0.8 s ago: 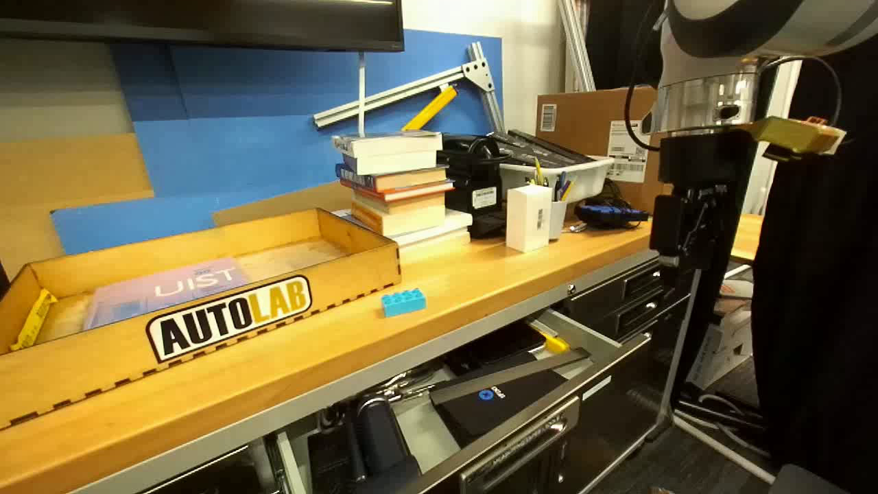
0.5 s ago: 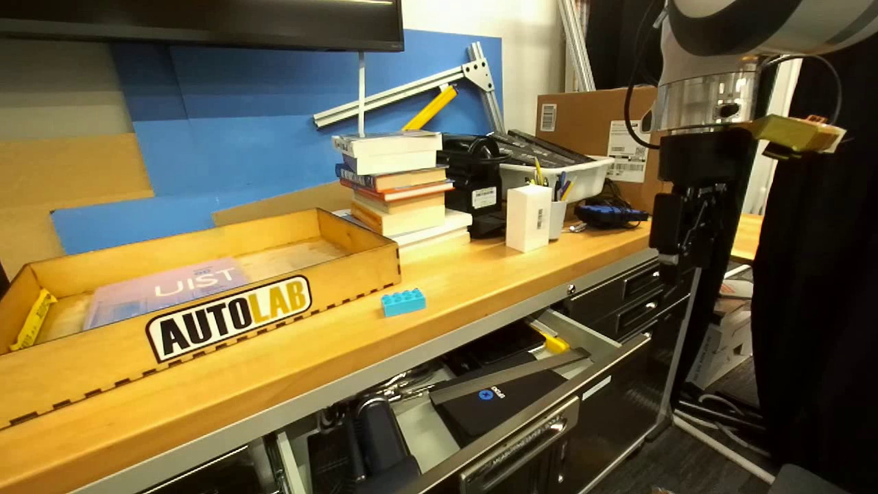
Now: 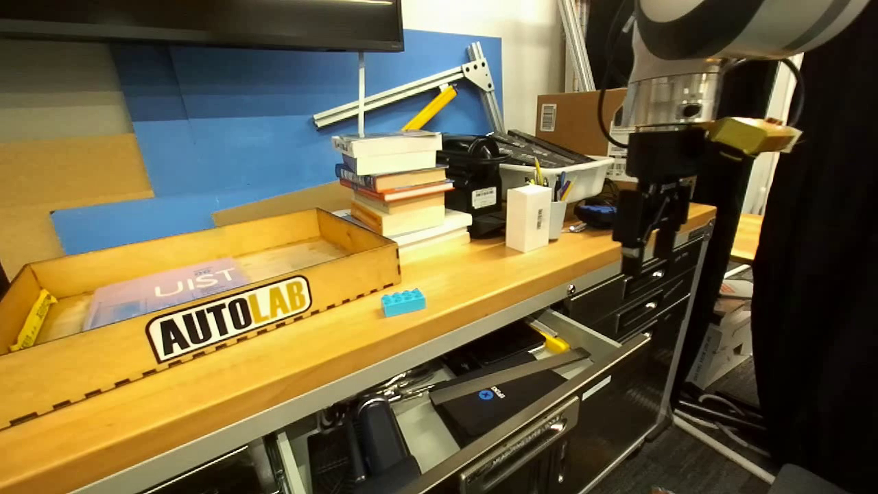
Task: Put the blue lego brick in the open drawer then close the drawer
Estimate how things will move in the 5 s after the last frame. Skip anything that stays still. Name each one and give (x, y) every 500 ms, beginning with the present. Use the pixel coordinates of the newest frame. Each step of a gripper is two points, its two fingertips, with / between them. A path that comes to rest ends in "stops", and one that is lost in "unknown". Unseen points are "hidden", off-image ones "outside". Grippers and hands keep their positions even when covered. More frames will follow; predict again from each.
blue lego brick: (403, 302) (403, 302) (403, 302) (403, 302) (398, 299) (390, 300) (384, 302) (387, 301) (403, 301) (441, 319) (496, 359)
gripper: (659, 259)/(631, 275) (552, 254)/(523, 273) (489, 270)/(450, 289) (453, 285)/(407, 304) (436, 284)/(388, 304) (425, 287)/(377, 305) (412, 293)/(364, 312) (415, 292)/(371, 312) (401, 299)/(381, 310) (457, 307)/(441, 315) (535, 364)/(520, 372)

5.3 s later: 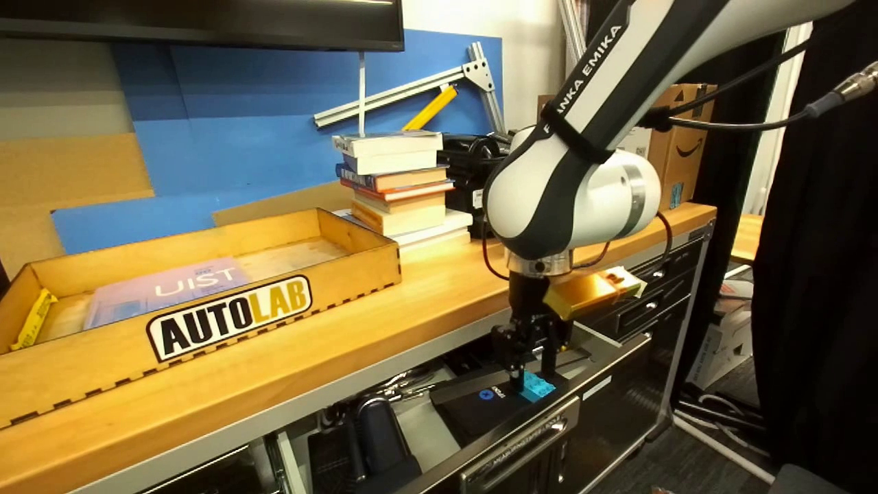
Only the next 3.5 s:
blue lego brick: (532, 386) (532, 386) (532, 386) (525, 380) (518, 375) (494, 357) hidden hidden
black metal drawer: (473, 409) (473, 409) (473, 409) (467, 404) (460, 400) (434, 382) (417, 369) (414, 368)
gripper: (546, 376)/(518, 391) (575, 365)/(529, 381) (603, 363)/(555, 381) (648, 410)/(607, 439) (600, 409)/(554, 426) (560, 383)/(510, 389) (549, 359)/(502, 362) (549, 353)/(501, 361)

